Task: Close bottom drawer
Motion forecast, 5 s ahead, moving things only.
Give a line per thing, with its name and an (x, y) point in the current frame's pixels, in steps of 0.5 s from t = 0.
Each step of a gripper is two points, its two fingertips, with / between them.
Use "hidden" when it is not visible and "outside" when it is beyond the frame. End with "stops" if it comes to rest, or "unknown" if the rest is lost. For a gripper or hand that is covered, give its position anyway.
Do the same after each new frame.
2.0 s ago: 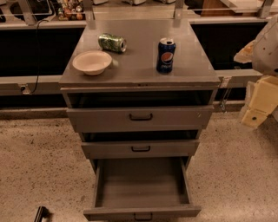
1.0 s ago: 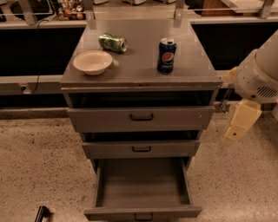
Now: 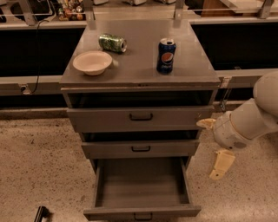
robot gripper with yellow fingers: (197, 124)/(212, 179) (176, 134)/(181, 183) (170, 134)/(170, 180) (169, 141)/(170, 187) (170, 161)/(171, 206) (169, 162)/(169, 207) (169, 166)/(170, 210) (171, 171)/(172, 212) (171, 177)/(172, 214) (171, 183)/(172, 217) (171, 197)/(171, 216)

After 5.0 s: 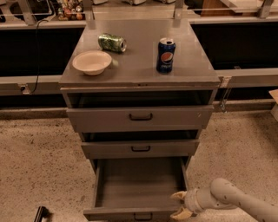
gray drawer with black handle: (142, 189) (142, 189) (142, 189) (142, 189) (142, 189) (142, 189) (142, 189) (142, 186) (142, 184) (142, 180) (142, 176)
robot gripper with yellow fingers: (171, 197)/(171, 216) (170, 209)/(170, 215) (168, 214)/(168, 216) (166, 217)/(166, 219) (164, 217)/(164, 220) (162, 218)/(162, 220) (158, 220)/(158, 220) (158, 216)/(158, 218) (159, 212)/(159, 214) (157, 205)/(157, 207) (156, 198)/(156, 200)

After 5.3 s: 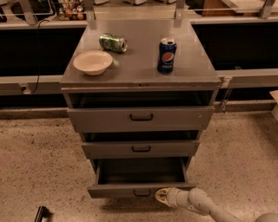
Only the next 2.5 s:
gray drawer with black handle: (142, 174) (141, 170) (141, 165) (140, 163) stops
robot gripper with yellow fingers: (156, 194)/(156, 196) (156, 189)/(156, 191) (156, 183)/(156, 186) (156, 175)/(156, 177) stops

